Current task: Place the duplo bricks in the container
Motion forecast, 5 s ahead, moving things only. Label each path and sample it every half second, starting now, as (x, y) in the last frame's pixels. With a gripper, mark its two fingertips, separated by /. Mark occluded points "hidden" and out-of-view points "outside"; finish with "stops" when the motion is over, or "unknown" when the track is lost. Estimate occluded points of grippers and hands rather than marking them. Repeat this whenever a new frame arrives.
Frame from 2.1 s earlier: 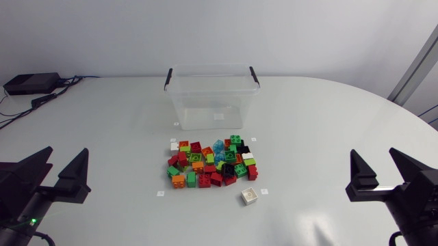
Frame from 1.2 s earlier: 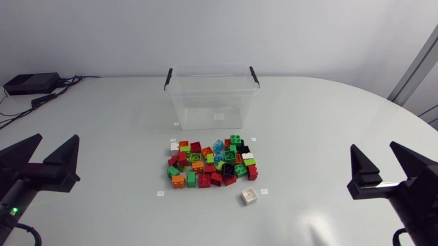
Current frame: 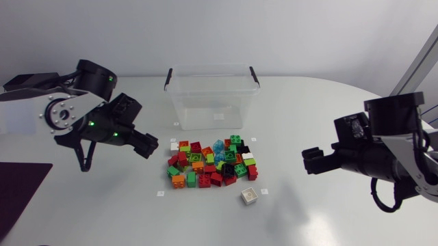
white duplo brick: (249, 196) (249, 196) (249, 196) (249, 196) (249, 196) hidden hidden hidden hidden hidden (250, 94)
red duplo brick: (183, 159) (183, 159) (183, 159) (184, 159) (185, 159) (181, 158) (178, 157) (178, 157) (177, 153) (176, 148) (177, 134)
robot's left gripper: (136, 137)/(158, 150) (167, 143)/(179, 163) (177, 153)/(184, 171) (180, 160)/(183, 170) (181, 159)/(183, 167) (177, 157)/(179, 165) (172, 154)/(176, 164) (174, 152)/(179, 168) (177, 156)/(180, 165) (178, 157)/(181, 164) (177, 119)/(180, 127)
robot's right gripper: (300, 157)/(331, 149) (284, 185)/(310, 170) (269, 200)/(292, 182) (253, 203)/(275, 183) (250, 206)/(272, 186) (245, 208)/(266, 188) (243, 204)/(257, 191) (247, 199)/(255, 192) (266, 167)/(274, 161) (260, 120)/(269, 115) (240, 90)/(249, 86)

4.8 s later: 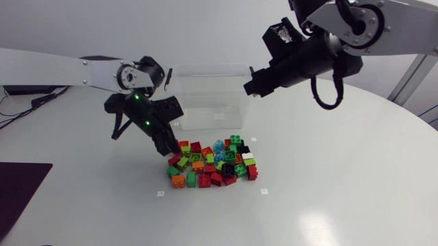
white duplo brick: (255, 91) (242, 98) (230, 105) (220, 110) stops
red duplo brick: (175, 146) (179, 117) (184, 89) (189, 67) (198, 99) (201, 120) stops
red duplo brick: (253, 172) (253, 172) (253, 172) (253, 172) (253, 172) (253, 172) (253, 173) (255, 172) (264, 169) (270, 168) (270, 168)
robot's left gripper: (176, 148)/(179, 155) (176, 96)/(180, 104) (176, 76)/(182, 82) (185, 66)/(191, 70) (192, 68)/(202, 73) (173, 66)/(191, 74) (145, 91)/(161, 110) (141, 140)/(150, 164) (156, 174)/(159, 201) (171, 183)/(169, 209) (178, 176)/(177, 200)
robot's right gripper: (250, 94)/(259, 89) (231, 79)/(240, 76) (222, 80)/(235, 75) (223, 72)/(246, 64) (233, 126)/(258, 112) (246, 164)/(271, 153) (247, 181)/(269, 171) (248, 177)/(264, 171) (259, 167)/(268, 164) (263, 155)/(273, 152) (261, 166)/(283, 158)

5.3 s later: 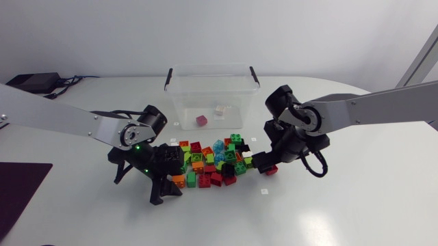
orange duplo brick: (179, 181) (173, 180) (166, 158) (176, 104) (186, 89) (188, 98) (187, 108) (185, 118) stops
red duplo brick: (270, 168) (271, 168) (272, 169) (270, 143) (259, 116) (248, 99) (240, 89) (231, 79) (230, 103) (231, 109) (231, 109)
robot's left gripper: (182, 182)/(180, 198) (173, 194)/(172, 201) (167, 162)/(166, 170) (180, 107)/(182, 113) (188, 77)/(193, 81) (174, 67)/(190, 79) (152, 90)/(168, 112) (176, 141)/(182, 172) (187, 170)/(187, 200) (192, 173)/(192, 199) (195, 182)/(195, 193)
robot's right gripper: (260, 172)/(283, 163) (260, 176)/(281, 166) (265, 172)/(275, 167) (264, 144)/(273, 140) (250, 121)/(259, 117) (235, 91)/(245, 88) (223, 78)/(232, 76) (223, 75)/(233, 73) (222, 72)/(247, 67) (241, 103)/(270, 95) (248, 140)/(274, 130)

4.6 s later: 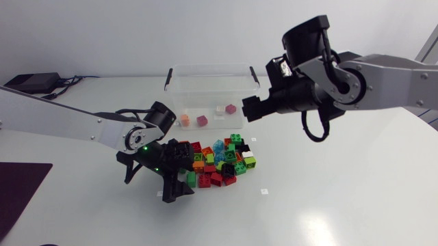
green duplo brick: (191, 179) (182, 174) (172, 168) (164, 158) (167, 122) (174, 87) (185, 72) (194, 107) (205, 108) (210, 109) (210, 109)
lime green duplo brick: (250, 163) (250, 163) (250, 163) (251, 162) (254, 162) hidden hidden hidden hidden hidden (225, 123)
robot's left gripper: (193, 174)/(193, 198) (195, 183)/(195, 193) (183, 187)/(183, 198) (169, 160)/(169, 171) (173, 117)/(175, 127) (179, 90)/(183, 98) (184, 69)/(190, 74) (178, 62)/(195, 73) (157, 70)/(176, 90) (165, 115)/(174, 140) (160, 135)/(166, 157)
robot's right gripper: (245, 114)/(273, 105) (245, 146)/(270, 136) (244, 169)/(265, 159) (245, 165)/(264, 157) (249, 166)/(261, 161) (257, 156)/(267, 152) (252, 127)/(262, 124) (237, 87)/(247, 85) (224, 74)/(234, 72) (222, 74)/(232, 73) (219, 72)/(243, 68)

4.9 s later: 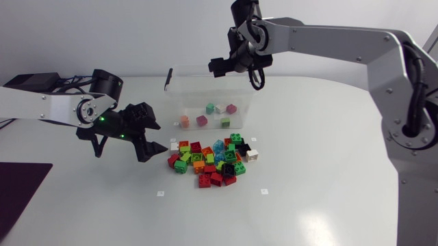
red duplo brick: (202, 121) (202, 121) (202, 121) (202, 121) (202, 121) (202, 121) (202, 121) (205, 120) (212, 119) (218, 118) (218, 118)
white duplo brick: (174, 146) (174, 147) (174, 147) (172, 146) (164, 134) (164, 108) (179, 86) (190, 97) (197, 115) (203, 115) (203, 115)
white duplo brick: (252, 156) (252, 156) (252, 156) (252, 156) hidden hidden hidden hidden hidden hidden (233, 74)
robot's left gripper: (161, 131)/(168, 154) (167, 133)/(171, 154) (176, 142)/(177, 163) (177, 151)/(177, 161) (166, 134)/(167, 143) (168, 117)/(170, 126) (181, 89)/(185, 96) (189, 67)/(196, 72) (169, 63)/(187, 76) (156, 85)/(172, 105) (160, 126)/(169, 150)
robot's right gripper: (217, 75)/(240, 72) (234, 67)/(263, 63) (254, 121)/(281, 116) (245, 149)/(269, 141) (243, 157)/(263, 150) (246, 160)/(258, 156) (253, 147)/(262, 143) (254, 122)/(264, 119) (243, 85)/(254, 83) (231, 80)/(240, 78) (228, 76)/(238, 75)

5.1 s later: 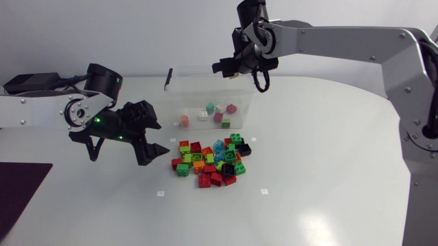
white duplo brick: (233, 74) (227, 113) (227, 113) (227, 113) hidden hidden hidden hidden hidden hidden hidden
red duplo brick: (177, 164) (177, 164) (178, 164) (178, 164) (172, 164) (155, 162) (146, 159) (144, 157) (144, 157) (141, 140) (139, 124)
robot's left gripper: (162, 131)/(169, 156) (170, 151)/(174, 177) (173, 155)/(177, 176) (177, 165)/(178, 173) (171, 165)/(173, 172) (155, 163)/(156, 171) (146, 160)/(147, 168) (144, 158)/(145, 167) (143, 158)/(145, 167) (143, 157)/(145, 166) (138, 131)/(141, 140)
robot's right gripper: (225, 75)/(238, 73) (222, 66)/(248, 62) (225, 96)/(251, 88) (219, 148)/(236, 127) (216, 165)/(223, 141) (216, 156)/(221, 133) (218, 152)/(221, 131) (220, 153)/(224, 134) (221, 156)/(225, 137) (218, 156)/(221, 138) (218, 155)/(219, 145)

